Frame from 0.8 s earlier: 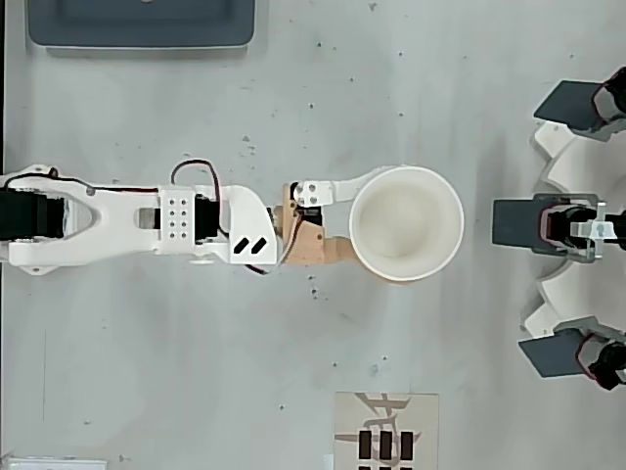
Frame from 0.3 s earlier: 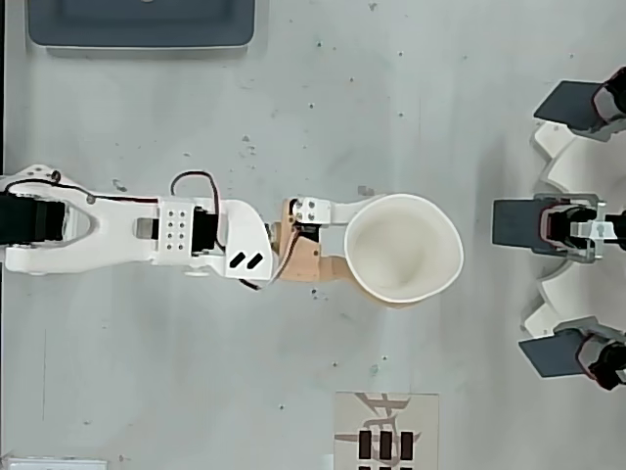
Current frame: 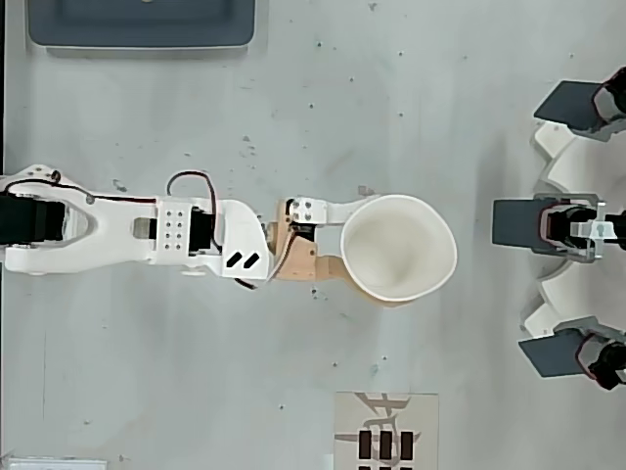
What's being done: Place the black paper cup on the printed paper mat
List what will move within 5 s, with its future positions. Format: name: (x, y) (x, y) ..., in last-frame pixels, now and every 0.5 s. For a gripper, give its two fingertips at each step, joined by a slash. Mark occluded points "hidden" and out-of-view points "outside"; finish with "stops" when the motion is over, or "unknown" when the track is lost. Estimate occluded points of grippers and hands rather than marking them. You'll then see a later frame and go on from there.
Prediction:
black paper cup with white interior: (397, 247) (364, 245) (321, 242) (291, 257) (288, 298) (305, 347) (327, 398) (348, 433) (371, 459) (387, 468) (391, 468)
gripper: (393, 253)/(394, 250) (362, 251)/(363, 249) (320, 249)/(321, 246) (294, 263)/(294, 260) (288, 294)/(289, 292) (305, 355)/(307, 353) (332, 394)/(333, 392) (340, 444)/(342, 441) outside/(375, 468) outside outside

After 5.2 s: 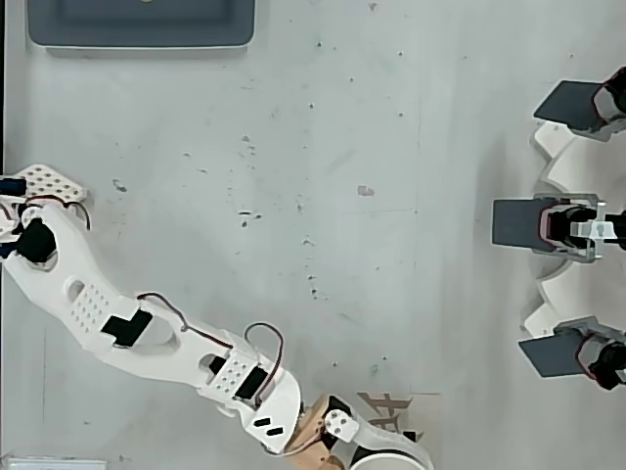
gripper: outside outside/(407, 459) outside/(395, 455) outside/(374, 435) (297, 448)/(349, 380) (302, 367)/(331, 301) (325, 276)/(333, 214) (345, 230)/(345, 180) (404, 230)/(405, 185) (427, 230)/(428, 212) (427, 231)/(427, 230)

